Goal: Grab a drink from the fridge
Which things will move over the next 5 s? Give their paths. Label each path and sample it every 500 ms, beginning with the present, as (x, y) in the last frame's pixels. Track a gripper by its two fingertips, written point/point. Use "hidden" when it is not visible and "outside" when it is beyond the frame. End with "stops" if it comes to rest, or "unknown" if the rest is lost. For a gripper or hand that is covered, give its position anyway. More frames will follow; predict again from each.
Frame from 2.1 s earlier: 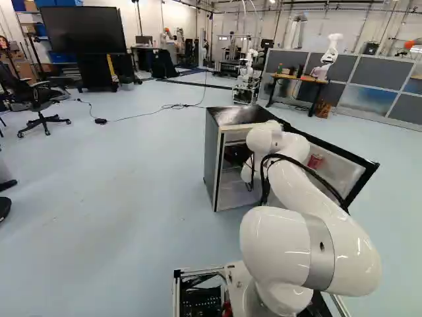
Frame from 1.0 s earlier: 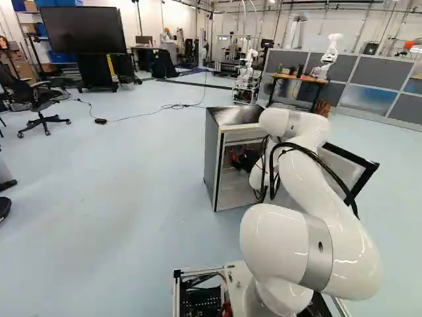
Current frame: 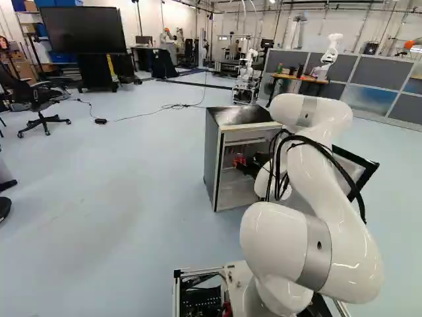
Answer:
red soda can: (240, 161) (243, 161) (246, 160) (248, 158) (249, 152) (250, 147) (251, 141) (252, 134) (253, 127) (254, 121) (254, 117)
robot's right gripper: (234, 160)/(240, 159) (237, 162)/(243, 161) (240, 161)/(247, 160) (242, 157)/(249, 157) (243, 152)/(250, 151) (244, 146)/(251, 146) (245, 141)/(252, 140) (246, 135)/(254, 134) (247, 128)/(255, 127) (248, 121)/(256, 119) (248, 116)/(256, 114)

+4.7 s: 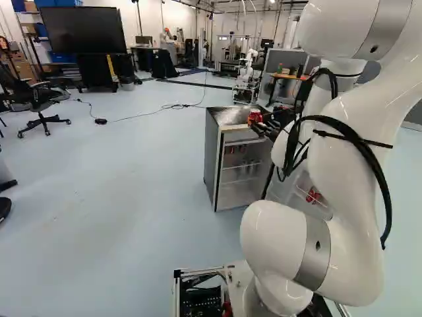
red soda can: (255, 118) (254, 116) (253, 115) (251, 114) (249, 114) stops
robot's right gripper: (248, 119)/(256, 117) (248, 116)/(256, 114) (247, 114)/(255, 112) (247, 113)/(254, 111) (244, 111)/(251, 109) (241, 112)/(248, 110) (238, 114)/(253, 109) (238, 114)/(258, 108) (244, 111)/(265, 104) (261, 103)/(285, 99) (281, 95)/(308, 94)

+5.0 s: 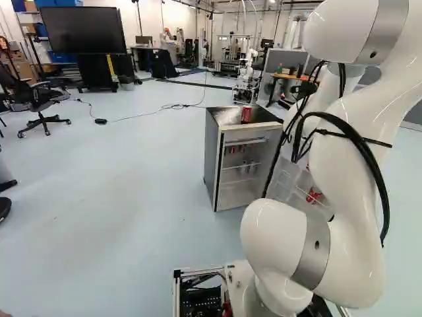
robot's right gripper: (281, 95)/(308, 94) (300, 93)/(328, 95) (315, 99)/(343, 104) (321, 106)/(348, 114) (317, 113)/(344, 121) (318, 119)/(345, 127) (318, 123)/(345, 132) (317, 131)/(345, 139) (316, 142)/(344, 150) stops

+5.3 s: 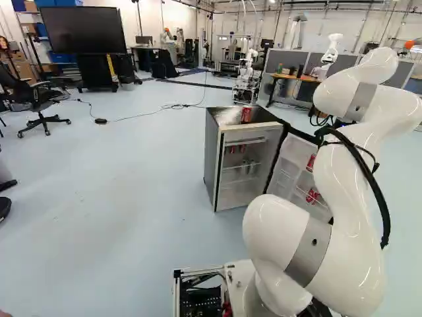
black mini fridge door: (314, 176) (312, 177) (309, 179) (303, 180) (298, 181) (294, 182) (290, 182) (286, 183) (282, 184) (273, 184) (262, 184)
robot's right gripper: (316, 144)/(343, 152) (318, 148)/(345, 157) (319, 152)/(348, 162) (320, 157)/(350, 168) (321, 163)/(354, 175) (324, 171)/(360, 183) (325, 180)/(364, 189) (326, 186)/(366, 192) (324, 189)/(362, 190) (316, 187)/(352, 184) (318, 182)/(353, 179)

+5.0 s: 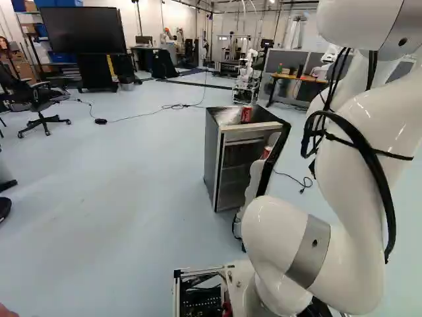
black mini fridge door: (262, 184) (256, 183) (254, 182) (253, 181) (252, 181) (251, 179) (250, 176) (250, 173) stops
robot's right gripper: (318, 182)/(354, 179) (308, 179)/(341, 173) (293, 172)/(323, 164) (277, 164)/(304, 155) (267, 160)/(290, 150) (257, 156)/(279, 145) (250, 150)/(270, 140) (247, 148)/(267, 138) (245, 146)/(264, 136) stops

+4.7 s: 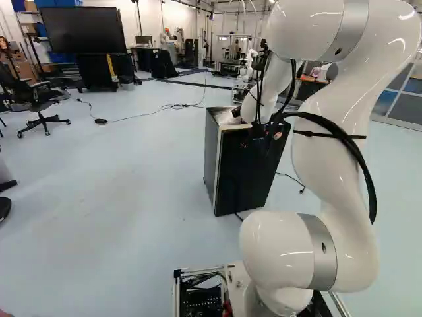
robot's right gripper: (244, 145)/(262, 135) (244, 149)/(263, 138) (242, 149)/(262, 138) (239, 144)/(260, 134) (236, 133)/(259, 124) (235, 119)/(258, 113) (235, 111)/(258, 107) (238, 108)/(260, 106) (237, 111)/(258, 110) (235, 112)/(256, 110) (240, 111)/(250, 110)

